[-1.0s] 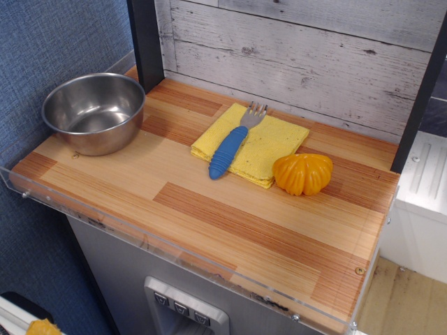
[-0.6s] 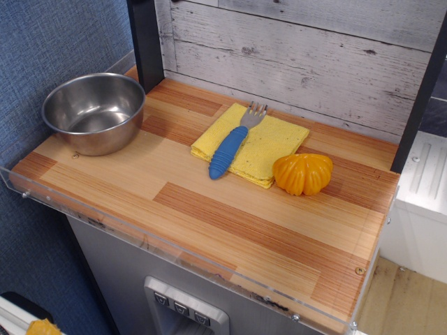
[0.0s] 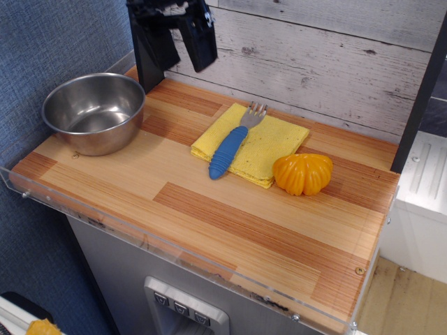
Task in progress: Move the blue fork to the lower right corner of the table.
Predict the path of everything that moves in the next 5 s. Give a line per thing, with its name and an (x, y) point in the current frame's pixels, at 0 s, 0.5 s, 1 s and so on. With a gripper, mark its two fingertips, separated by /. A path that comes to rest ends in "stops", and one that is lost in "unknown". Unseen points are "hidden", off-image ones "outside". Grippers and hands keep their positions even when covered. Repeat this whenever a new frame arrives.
blue-handled fork: (237, 140) (237, 140) (237, 140) (237, 140) (237, 140) (237, 140) (237, 129) (237, 116) (237, 82) (242, 111) (257, 147)
yellow folded cloth: (250, 145) (250, 145) (250, 145) (250, 145) (250, 145) (250, 145) (252, 147) (255, 150) stops
black robot gripper: (170, 67)/(204, 68) (181, 72)/(220, 82) (198, 101)/(238, 107) (202, 115)/(242, 124) (206, 130)/(246, 140) (209, 144)/(249, 156) (213, 138)/(246, 148) (215, 128)/(240, 133) (212, 94)/(235, 98) (213, 125)/(238, 131) (224, 165)/(251, 173)

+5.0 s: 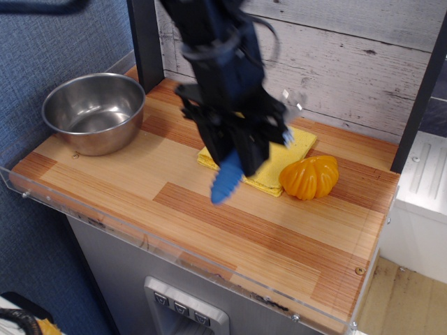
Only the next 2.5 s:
blue-handled fork: (257, 147) (280, 184) (296, 212) (309, 236) (315, 237) (316, 237)
black robot gripper: (224, 165)/(251, 173) (248, 199)/(277, 212) (263, 225)/(291, 240) (276, 248)/(303, 264) (284, 247)/(312, 262) (284, 246)/(313, 260)

